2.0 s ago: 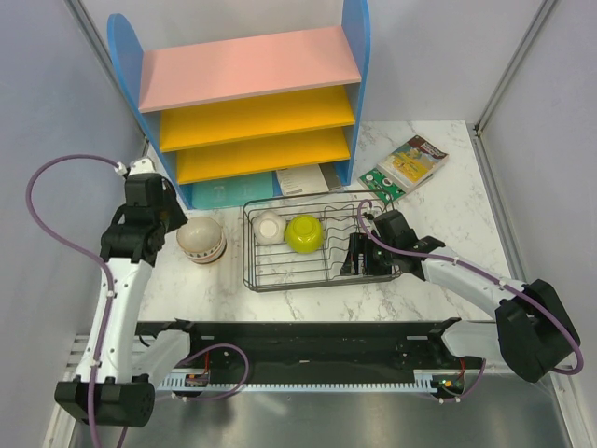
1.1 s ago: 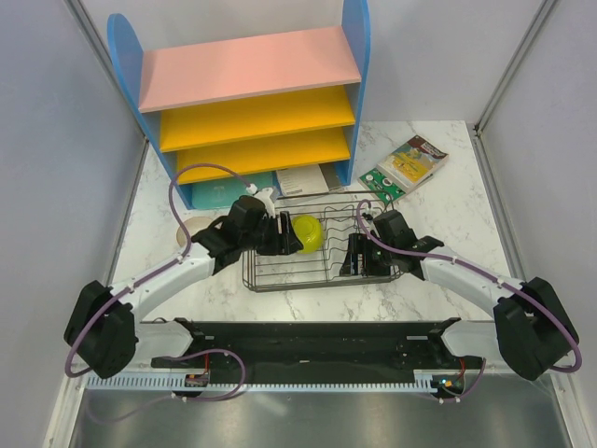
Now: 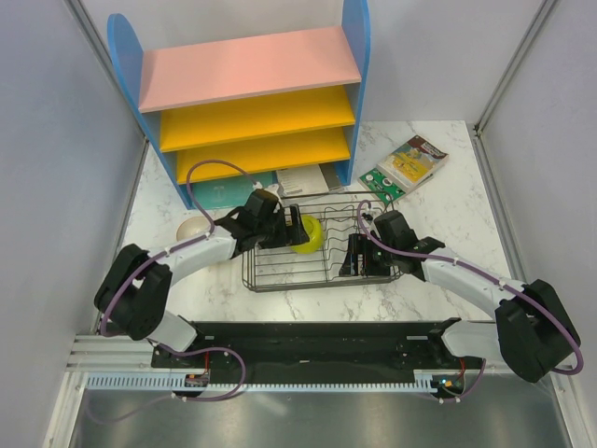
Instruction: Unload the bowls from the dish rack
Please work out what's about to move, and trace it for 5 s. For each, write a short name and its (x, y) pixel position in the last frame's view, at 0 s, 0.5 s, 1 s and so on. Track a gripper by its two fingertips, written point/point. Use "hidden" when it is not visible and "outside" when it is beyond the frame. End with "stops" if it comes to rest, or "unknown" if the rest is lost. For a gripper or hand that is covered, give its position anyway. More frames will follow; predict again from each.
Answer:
robot's left gripper: (283, 242)/(307, 238) (284, 248)/(308, 243) (290, 246)/(311, 238) (291, 247)/(310, 236) (292, 247)/(309, 235) (295, 245)/(308, 235) (298, 241)/(298, 241) (285, 247)/(303, 238) (287, 256)/(304, 248) (289, 255)/(305, 247) (289, 251)/(304, 243)

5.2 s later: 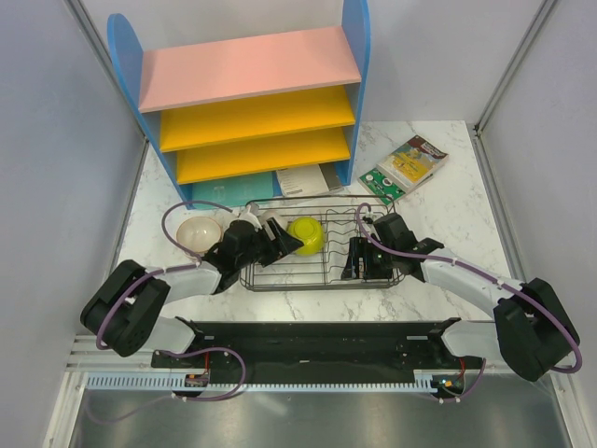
lime green bowl: (305, 236) (306, 235) (308, 233) (310, 230) (309, 230) (307, 231) (303, 231) (283, 213) (229, 221) (197, 230) (199, 233)
robot's left gripper: (286, 251)/(302, 242) (287, 247)/(303, 238) (294, 243)/(308, 234) (302, 233)/(312, 225) (304, 238)/(311, 232) (303, 240)/(310, 236) (311, 234)/(311, 234) (296, 221)/(296, 221) (231, 229)/(231, 229) (213, 229)/(213, 229) (213, 237)/(213, 237)

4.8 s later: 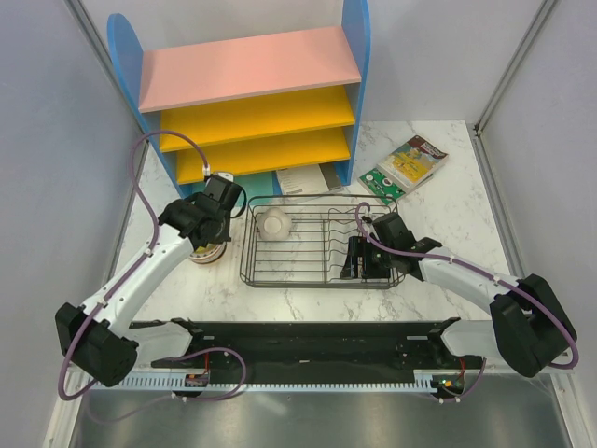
small scalloped patterned bowl: (274, 224) (274, 224) (274, 224) (274, 224) (274, 224) (274, 224) hidden (275, 224) (277, 224) (280, 225) (289, 226)
robot's left gripper: (214, 234)/(214, 234) (213, 240)/(213, 240) (208, 240)/(216, 242) (198, 226)/(211, 228) (212, 224)/(231, 226) (263, 229)/(283, 234) (260, 221)/(285, 226) (265, 218)/(290, 222) (265, 214)/(291, 219) (268, 215)/(293, 219) (282, 217)/(307, 222)

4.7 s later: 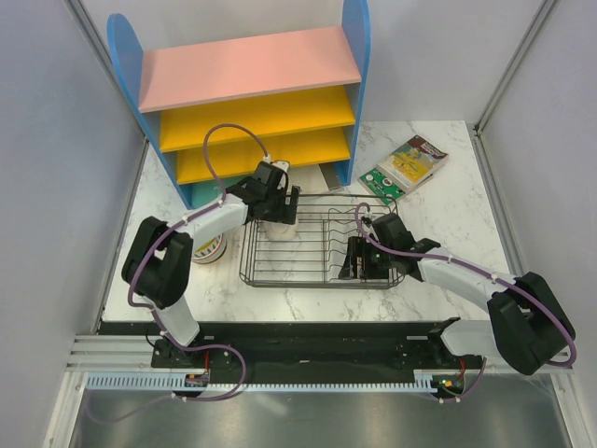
small scalloped patterned bowl: (281, 225) (296, 227) (299, 231) (308, 231) (317, 229) (317, 231) (308, 240) (305, 248) (307, 251) (307, 252) (303, 245)
robot's left gripper: (269, 216)/(294, 220) (287, 218)/(311, 224) (285, 223)/(309, 227) (295, 226)/(319, 231) (304, 223)/(326, 229) (304, 223)/(325, 229) (296, 260)/(296, 260) (277, 249)/(294, 255) (276, 253)/(294, 258) (284, 253)/(299, 257) (291, 251)/(291, 251)

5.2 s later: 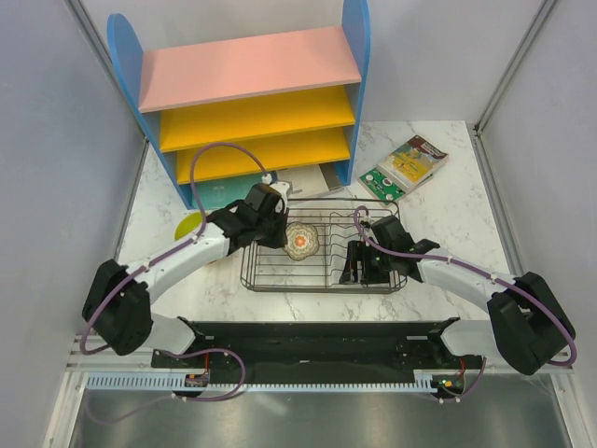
small scalloped patterned bowl: (300, 241) (226, 202) (213, 212) (201, 222) (197, 227) (197, 231) stops
wire dish rack: (324, 245) (323, 245) (322, 245) (322, 245) (322, 245) (322, 245) (322, 245) (321, 243) (317, 238) stops
robot's left gripper: (285, 240)/(285, 240) (212, 210)/(212, 210) (183, 231)/(183, 231) (183, 235)/(183, 235) (182, 239)/(186, 236) (172, 242)/(190, 233) (168, 238)/(187, 228) (176, 226)/(197, 219) (188, 226)/(208, 219) (192, 229)/(211, 223) (181, 201)/(208, 191)
robot's right gripper: (341, 281)/(361, 281) (340, 281)/(360, 281) (340, 281)/(359, 281) (339, 280)/(358, 282) (339, 280)/(358, 281) (339, 280)/(358, 282) (338, 280)/(358, 281) (338, 280)/(357, 281) (334, 266)/(354, 266) (342, 241)/(365, 240) (385, 185)/(416, 184)

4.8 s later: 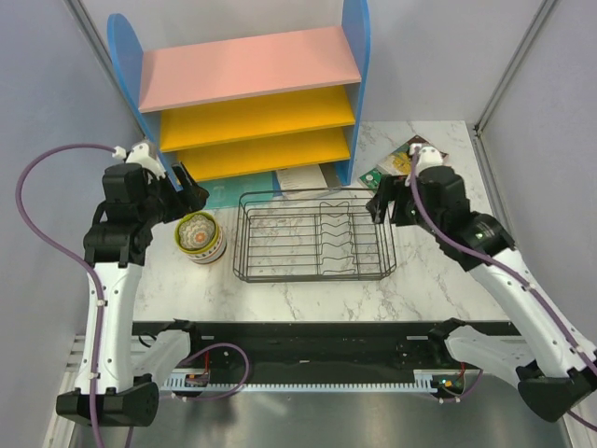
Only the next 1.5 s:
robot's right gripper: (368, 205)/(396, 203) (403, 174)/(437, 178) (404, 167)/(439, 170) (401, 172)/(435, 175)

